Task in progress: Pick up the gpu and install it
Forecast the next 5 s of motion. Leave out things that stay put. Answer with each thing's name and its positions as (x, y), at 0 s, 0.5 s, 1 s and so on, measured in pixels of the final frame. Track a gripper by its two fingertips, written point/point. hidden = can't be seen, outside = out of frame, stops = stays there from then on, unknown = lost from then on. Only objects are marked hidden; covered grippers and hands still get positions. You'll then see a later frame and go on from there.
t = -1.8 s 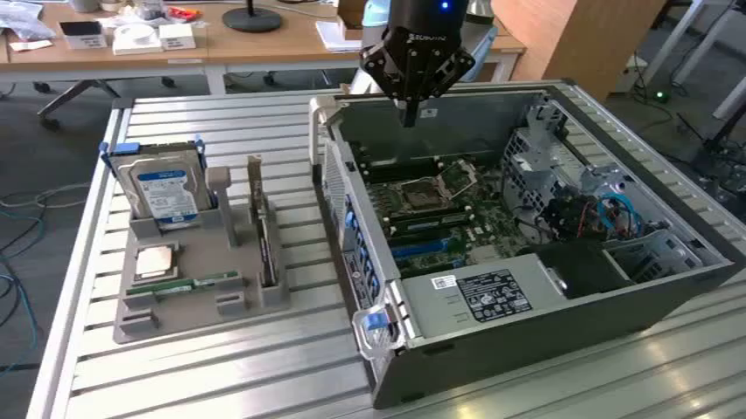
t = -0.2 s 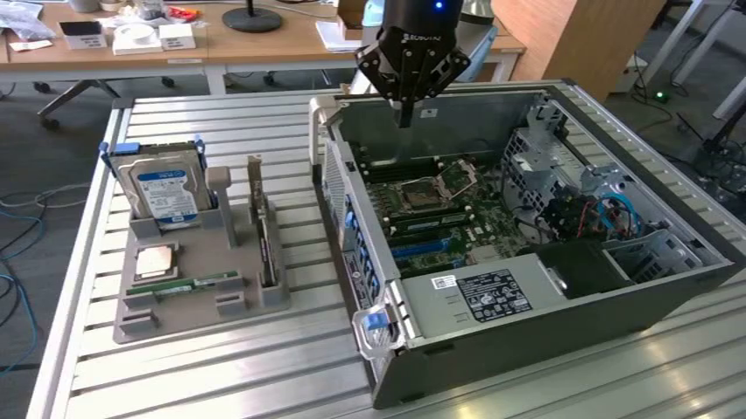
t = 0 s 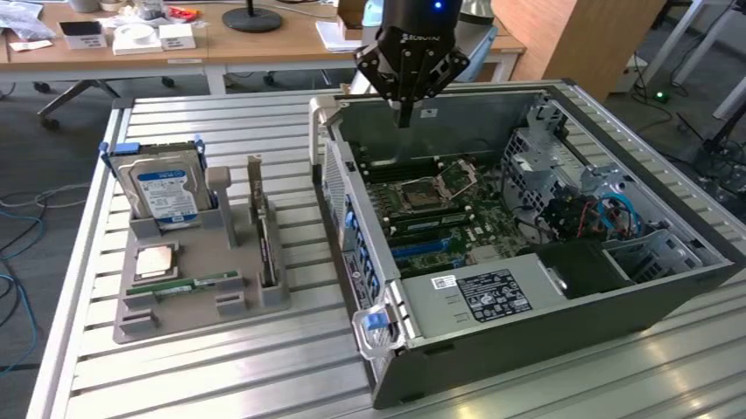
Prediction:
gripper: (401, 122)/(400, 122) (399, 123)/(398, 123) (397, 123)/(396, 123) (395, 123)/(394, 123) (394, 123)/(393, 123) (392, 123)/(392, 123) (391, 123)/(391, 123) (390, 123)/(390, 123) (389, 124)/(388, 124) stops

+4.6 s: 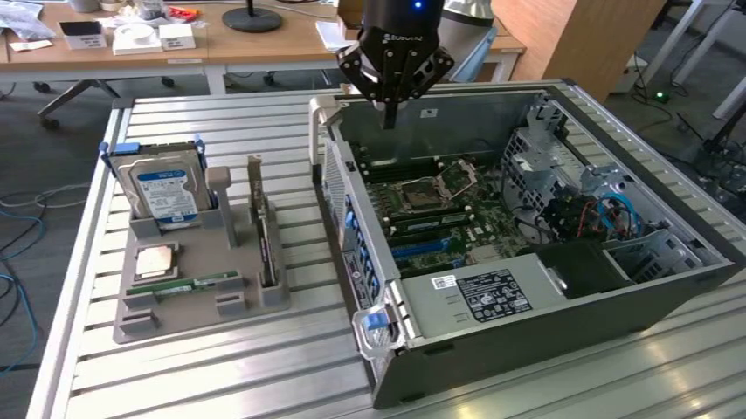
gripper: (386, 124)/(386, 124) (383, 124)/(383, 124) (377, 125)/(377, 125) (370, 125)/(370, 125) (364, 126)/(363, 126) (357, 126)/(357, 126) (350, 127)/(349, 127) (341, 128)/(341, 128) (332, 129)/(332, 129) (324, 130)/(323, 130) (317, 130)/(316, 130)

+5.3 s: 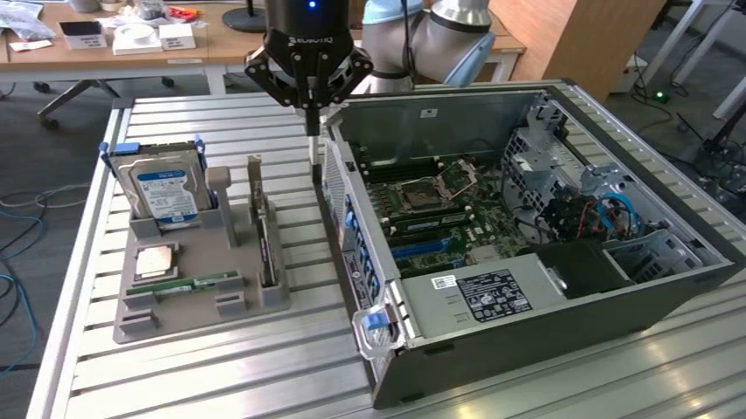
gripper: (312, 131)/(312, 131) (305, 131)/(304, 132) (298, 132)/(297, 132) (293, 133)/(292, 133) (288, 133)/(288, 133) (283, 133)/(283, 133) (278, 134)/(277, 134) (274, 134)/(273, 134) stops

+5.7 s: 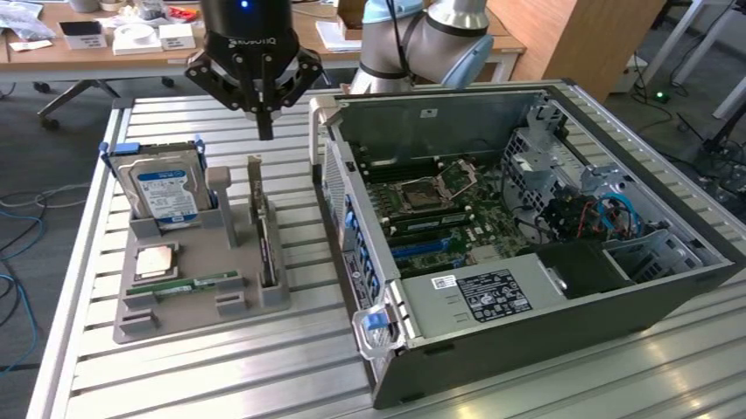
gripper: (266, 135)/(266, 135) (264, 135)/(264, 135) (262, 135)/(262, 135) (260, 135)/(260, 135) (258, 135)/(258, 136) (256, 136)/(255, 136) (254, 136)/(253, 136) (251, 136)/(251, 136) (249, 136)/(249, 136) stops

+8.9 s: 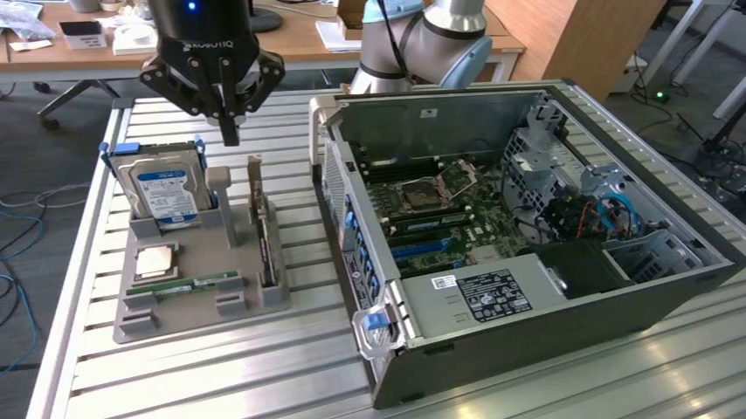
gripper: (232, 141)/(232, 141) (233, 145)/(232, 145) (233, 145)/(233, 145) (234, 145)/(233, 145) (234, 145)/(233, 145) (234, 147)/(233, 147) (234, 147)/(233, 147) (234, 147)/(233, 147) (235, 147)/(232, 147) (244, 146)/(223, 147) (249, 145)/(218, 147)

